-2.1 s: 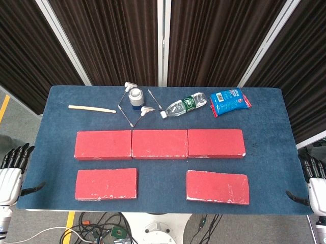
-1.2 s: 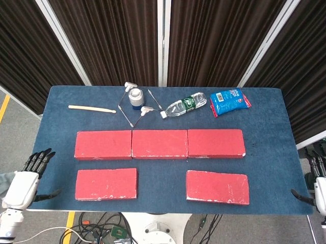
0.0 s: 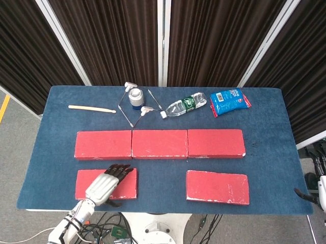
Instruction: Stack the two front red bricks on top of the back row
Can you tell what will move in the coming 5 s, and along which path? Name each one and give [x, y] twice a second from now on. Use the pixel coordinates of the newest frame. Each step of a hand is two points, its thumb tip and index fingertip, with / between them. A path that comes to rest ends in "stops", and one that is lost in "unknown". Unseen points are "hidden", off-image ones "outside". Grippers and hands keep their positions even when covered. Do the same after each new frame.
red brick: [106, 184] [106, 184] [106, 184] [106, 183] [106, 184] [108, 186] [106, 171] [121, 150] [128, 145] [131, 143] [133, 142]
left robot hand: [122, 205]/[133, 169] [121, 204]/[132, 168] [117, 202]/[127, 167] [115, 200]/[126, 165] [116, 200]/[126, 165] [119, 202]/[128, 166] [117, 189]/[126, 150] [131, 166]/[143, 131] [138, 161]/[148, 127] [141, 158]/[151, 125] [142, 156]/[152, 124]

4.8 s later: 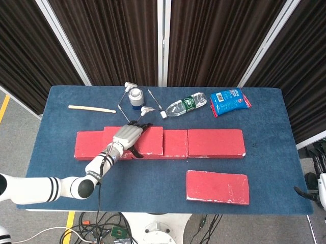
left robot hand: [143, 157]/[152, 124] [142, 156]/[151, 124] [141, 156]/[150, 124] [141, 156]/[150, 124] [141, 157]/[151, 125] [141, 157]/[150, 125] [141, 157]/[151, 125] [141, 157]/[152, 125] [142, 157]/[154, 126] [145, 158]/[156, 126] [152, 157]/[163, 125]

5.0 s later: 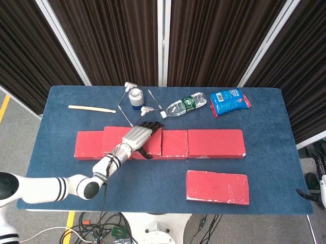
left robot hand: [152, 157]/[164, 125] [156, 158]/[168, 125] [158, 156]/[168, 124] [157, 155]/[167, 123] [152, 158]/[163, 124] [108, 156]/[112, 119] [64, 165]/[58, 126] [51, 175]/[40, 136] [52, 177]/[42, 139] stops
right robot hand: [296, 190]/[311, 153] [297, 190]/[312, 153] [297, 190]/[313, 154] [297, 190]/[312, 154] [296, 191]/[310, 154] [276, 193]/[284, 155] [242, 197]/[236, 159] [220, 205]/[206, 169] [217, 207]/[205, 171] [217, 205]/[208, 169] [216, 203]/[207, 168]

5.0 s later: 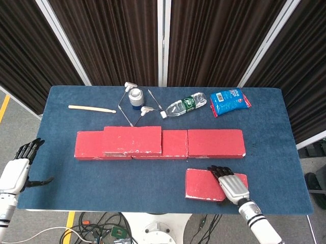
red brick: [216, 186] [216, 186] [223, 171] [221, 142] [205, 139] [197, 140] [194, 140] stops
right robot hand: [216, 203]/[207, 168] [216, 203]/[207, 167] [225, 190]/[214, 151] [222, 159]/[208, 124] [207, 154]/[193, 121] [200, 155]/[185, 124] [197, 155]/[182, 124] [196, 155]/[182, 124] stops

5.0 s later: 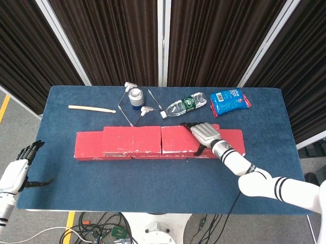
right robot hand: [194, 154]/[180, 124] [192, 154]/[179, 124] [192, 154]/[179, 124] [191, 155]/[178, 124] [191, 155]/[178, 124] [190, 155]/[177, 124] [189, 155]/[176, 124] [189, 156]/[176, 124] [192, 155]/[179, 121] [201, 151]/[190, 117] [215, 147]/[205, 113]

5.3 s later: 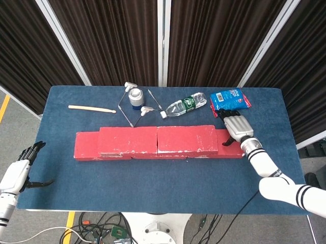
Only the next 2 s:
left robot hand: [55, 180]/[45, 143] [54, 180]/[45, 143] [53, 180]/[44, 144] [51, 179]/[40, 142] [47, 177]/[35, 140]
right robot hand: [223, 144]/[215, 111] [218, 145]/[209, 112] [219, 145]/[210, 113] [235, 151]/[228, 115] [264, 170]/[262, 132]

